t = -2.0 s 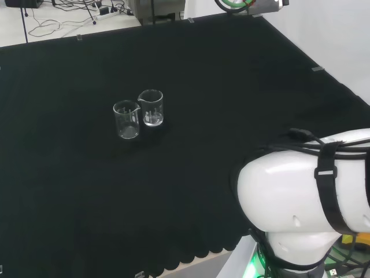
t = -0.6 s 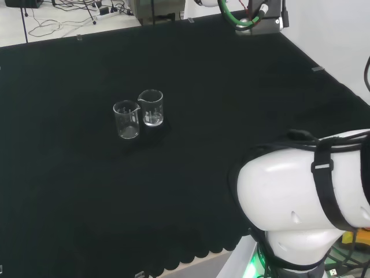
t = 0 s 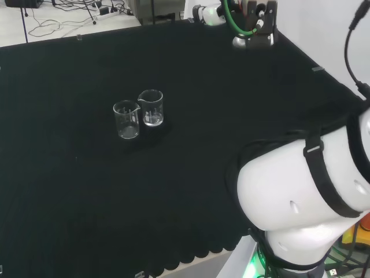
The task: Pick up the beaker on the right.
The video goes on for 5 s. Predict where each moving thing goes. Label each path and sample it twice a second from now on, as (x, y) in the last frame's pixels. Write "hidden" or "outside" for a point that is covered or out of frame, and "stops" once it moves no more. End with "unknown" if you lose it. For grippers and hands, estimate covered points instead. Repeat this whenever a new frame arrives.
robot's hand: outside (200, 25) (198, 48) (194, 63) (184, 79) (176, 85) (170, 88) (164, 94) (160, 91) (157, 93) (154, 95)

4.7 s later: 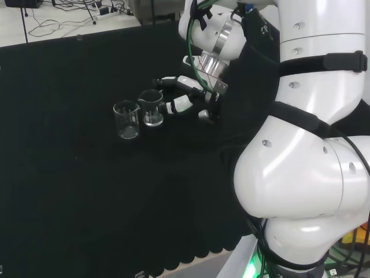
robot's hand: (156, 94) (153, 96) (149, 96) (149, 96) (147, 97) (148, 97) (147, 98) (146, 98) (144, 98) (142, 99) (144, 103)

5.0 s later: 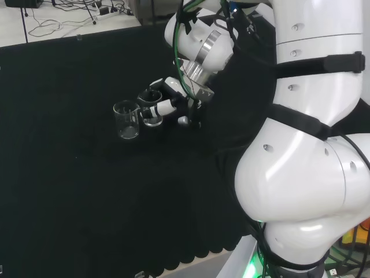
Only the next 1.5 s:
clear glass beaker: (151, 108) (157, 100) (164, 92) (169, 86)
robot's hand: (144, 103) (151, 89) (161, 85) (162, 83)

